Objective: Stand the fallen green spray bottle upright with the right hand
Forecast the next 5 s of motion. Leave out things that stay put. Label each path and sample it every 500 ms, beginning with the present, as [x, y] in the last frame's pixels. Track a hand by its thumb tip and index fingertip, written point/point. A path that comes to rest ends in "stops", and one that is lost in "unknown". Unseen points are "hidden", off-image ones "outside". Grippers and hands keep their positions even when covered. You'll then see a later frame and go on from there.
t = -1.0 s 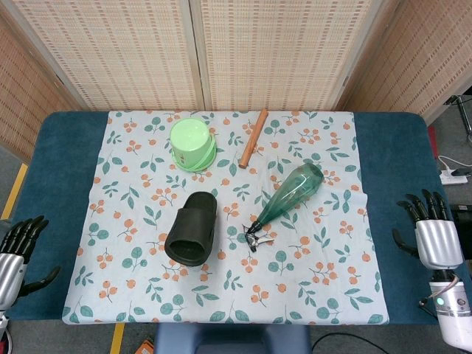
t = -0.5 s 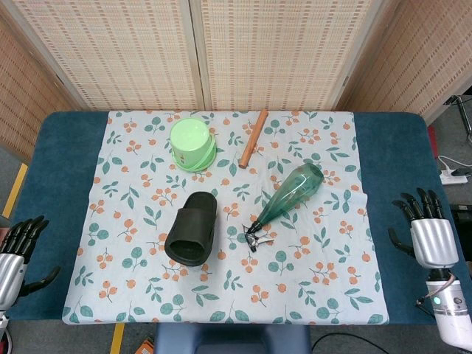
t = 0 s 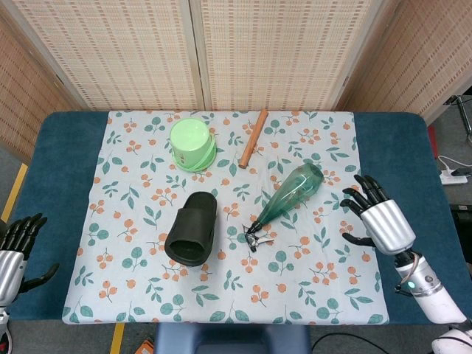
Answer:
green spray bottle: [288, 200] [288, 200] [288, 200] [288, 200] [288, 200] [288, 200] [289, 201] [288, 198] [283, 192] [280, 187] [282, 174]
left robot hand: [58, 264]/[46, 218] [55, 263]/[43, 217] [52, 261]/[38, 215] [50, 260]/[35, 214] [49, 260]/[34, 214] [49, 261]/[34, 214] [49, 261]/[33, 214] [49, 262]/[34, 215] [51, 263]/[36, 217] [54, 265]/[41, 219] [55, 266]/[43, 219]
right robot hand: [343, 235]/[341, 204] [307, 232]/[289, 202] [290, 225]/[273, 204] [273, 221]/[255, 201] [262, 221]/[246, 203] [260, 222]/[247, 208] [262, 223]/[249, 210] [263, 220]/[250, 206] [265, 212]/[251, 196] [271, 207]/[257, 187] [279, 195]/[271, 168]

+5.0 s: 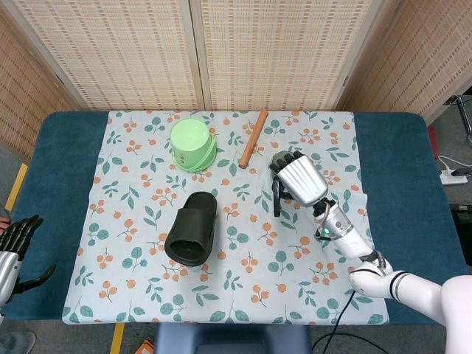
green spray bottle: [282, 174] [282, 169] [290, 175] [286, 182] stops
left robot hand: [55, 266]/[43, 219] [58, 267]/[47, 220] [60, 269]/[50, 222] stops
right robot hand: [279, 195]/[271, 168] [275, 180]/[285, 153] [285, 170]/[303, 145] [285, 173]/[303, 150] [285, 173]/[302, 150] [287, 173]/[303, 151] [285, 176]/[302, 152] [285, 181]/[297, 147] [288, 188]/[307, 140] [334, 202]/[341, 153] [378, 209]/[375, 160]

